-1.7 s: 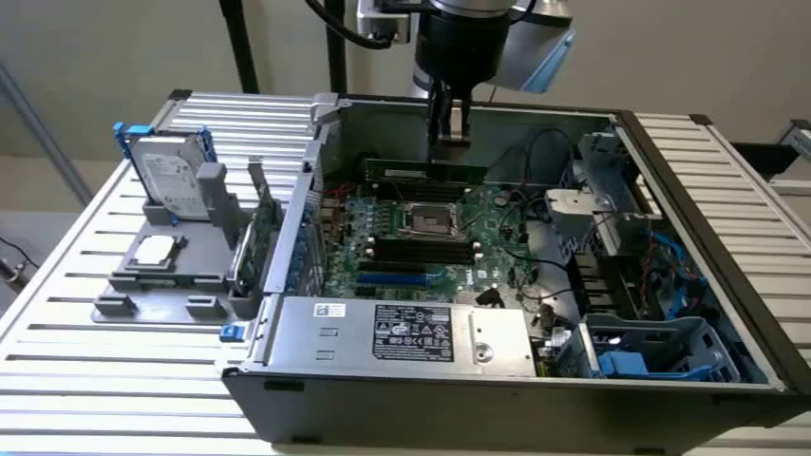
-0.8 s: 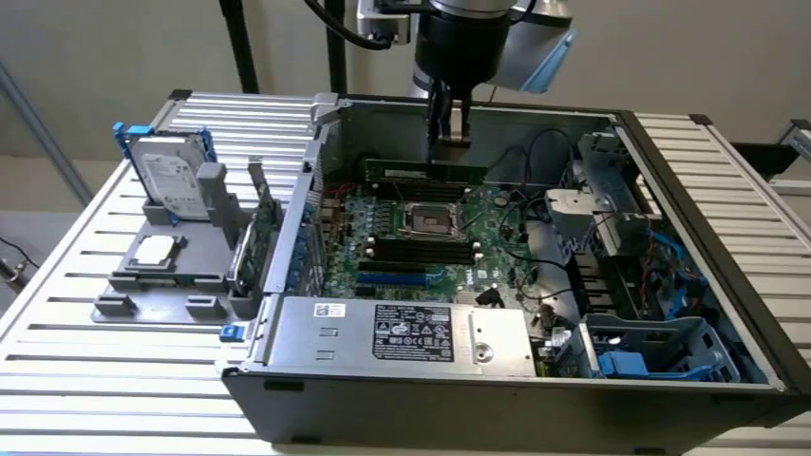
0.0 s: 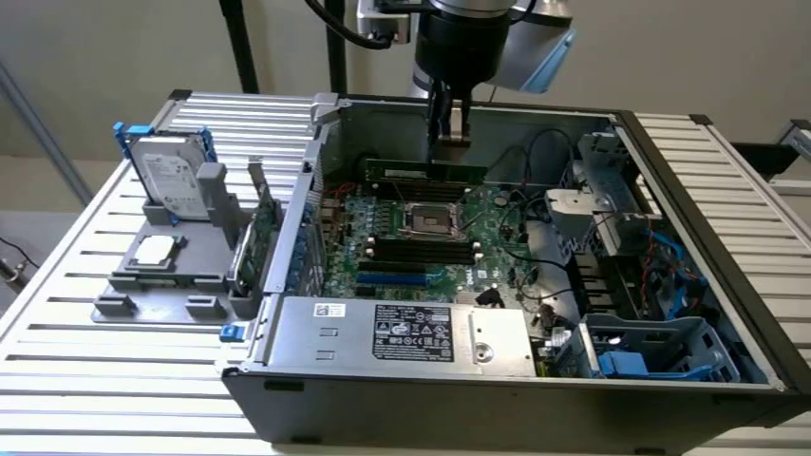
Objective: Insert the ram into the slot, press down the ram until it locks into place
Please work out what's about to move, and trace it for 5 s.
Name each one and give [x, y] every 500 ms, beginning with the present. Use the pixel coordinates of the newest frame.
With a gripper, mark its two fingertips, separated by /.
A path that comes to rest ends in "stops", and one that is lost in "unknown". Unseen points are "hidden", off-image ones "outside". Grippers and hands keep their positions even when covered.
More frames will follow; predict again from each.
green RAM stick: [426, 172] [427, 175] [428, 177] [430, 179] [431, 182] [430, 188] [430, 193] [430, 199] [430, 204] [429, 208] [428, 213]
gripper: [439, 161]/[440, 163] [440, 160]/[440, 162] [442, 161]/[442, 163] [443, 166]/[443, 168] [442, 172]/[442, 174] [441, 177]/[441, 179] [440, 183]/[440, 185] [439, 188]/[439, 190] [439, 193]/[439, 195] [438, 198]/[438, 200] [437, 203]/[437, 205]

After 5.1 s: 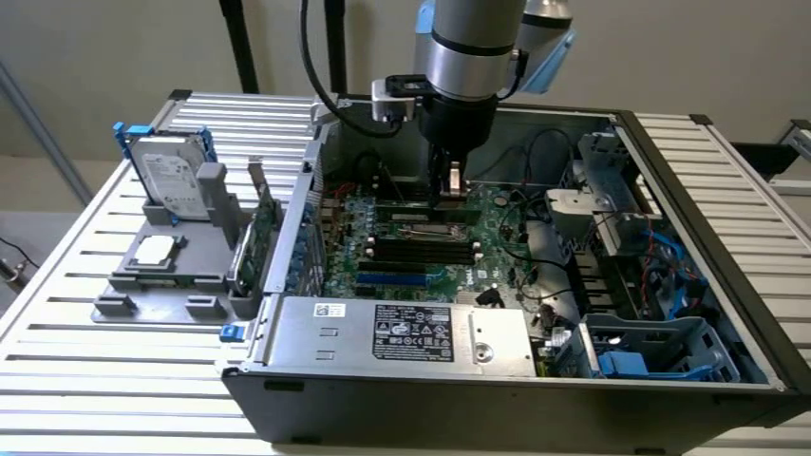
green RAM stick: [428, 214] [428, 219] [427, 224] [426, 229] [426, 233] [426, 235] [426, 238] [426, 240] stops
gripper: [437, 204]/[437, 206] [436, 209]/[436, 211] [435, 214]/[435, 216] [434, 219]/[434, 221] [434, 221]/[434, 223] [434, 222]/[434, 224] [434, 224]/[434, 226] [434, 227]/[434, 229] stops

